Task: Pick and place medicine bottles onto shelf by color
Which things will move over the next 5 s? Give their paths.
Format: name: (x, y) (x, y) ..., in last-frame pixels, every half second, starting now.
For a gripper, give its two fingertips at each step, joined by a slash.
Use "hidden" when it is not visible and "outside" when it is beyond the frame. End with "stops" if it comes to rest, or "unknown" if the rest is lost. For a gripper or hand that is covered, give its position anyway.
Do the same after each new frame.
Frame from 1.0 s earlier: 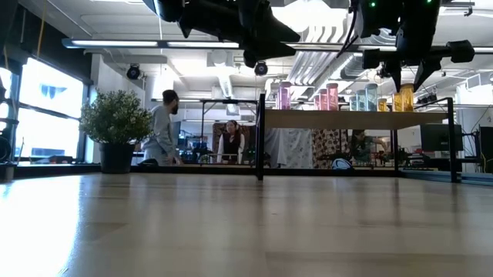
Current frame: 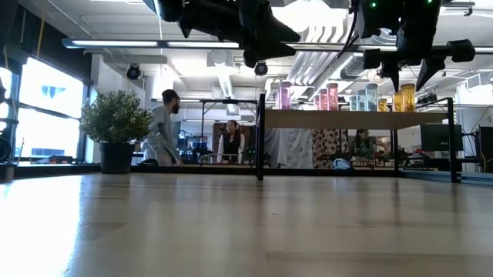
robot's left gripper: (295, 52)/(299, 41) (295, 52)/(299, 41) (295, 52)/(299, 41) (295, 52)/(299, 41) (268, 26)/(270, 11) (208, 33)/(207, 17) (167, 61)/(165, 47) (144, 75)/(140, 61) (144, 84)/(141, 73) (138, 107)/(138, 100) (138, 108)/(138, 101)
robot's right gripper: (399, 91)/(417, 91) (399, 90)/(417, 90) (401, 84)/(418, 84) (389, 61)/(406, 62) (361, 35)/(374, 39) (332, 3)/(342, 12) outside outside outside outside/(377, 9) (382, 29)/(380, 43)

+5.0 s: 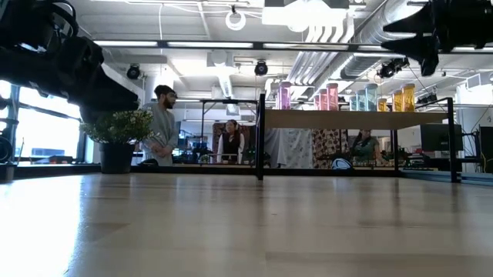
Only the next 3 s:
robot's right gripper: (382, 29)/(380, 43) (380, 63)/(377, 77) (379, 68)/(376, 82) stops

